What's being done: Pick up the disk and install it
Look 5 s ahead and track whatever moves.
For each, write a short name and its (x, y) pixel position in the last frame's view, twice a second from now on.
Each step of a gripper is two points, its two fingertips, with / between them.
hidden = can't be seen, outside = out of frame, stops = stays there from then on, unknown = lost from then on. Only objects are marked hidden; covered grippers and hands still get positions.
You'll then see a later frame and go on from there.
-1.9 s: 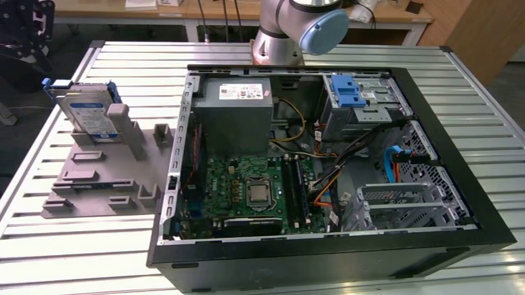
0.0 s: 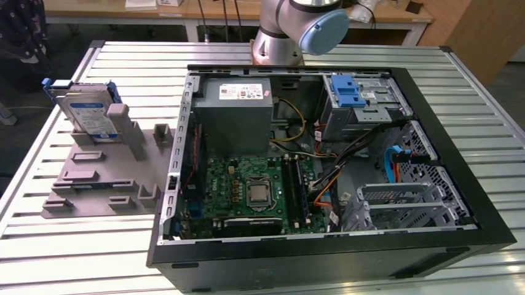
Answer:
black robot gripper: (44, 75)/(48, 70) (44, 76)/(48, 70) (43, 77)/(49, 68) (40, 79)/(52, 65) (38, 82)/(55, 62) (37, 83)/(56, 61) (38, 83)/(56, 61) (41, 85)/(59, 62) (43, 87)/(61, 64) stops

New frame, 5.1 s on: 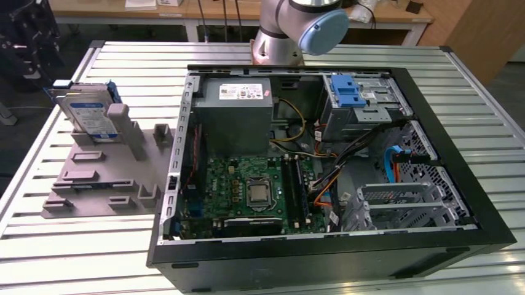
black robot gripper: (46, 90)/(63, 67) (48, 92)/(64, 69) (49, 93)/(65, 70) (50, 94)/(66, 71) (51, 95)/(67, 72) (52, 96)/(68, 73) (53, 96)/(69, 74) stops

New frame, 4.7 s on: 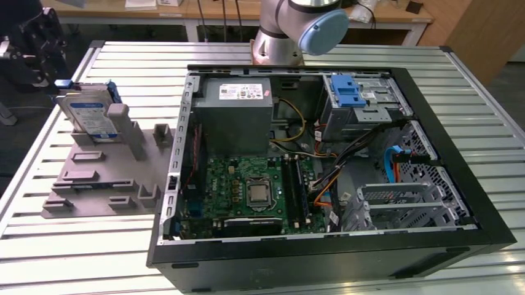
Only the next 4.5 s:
black robot gripper: (54, 98)/(70, 75) (56, 99)/(71, 77) (58, 101)/(73, 78) (59, 102)/(73, 80) (61, 103)/(74, 81) (62, 105)/(75, 83) (63, 106)/(76, 84) (65, 107)/(77, 85) stops

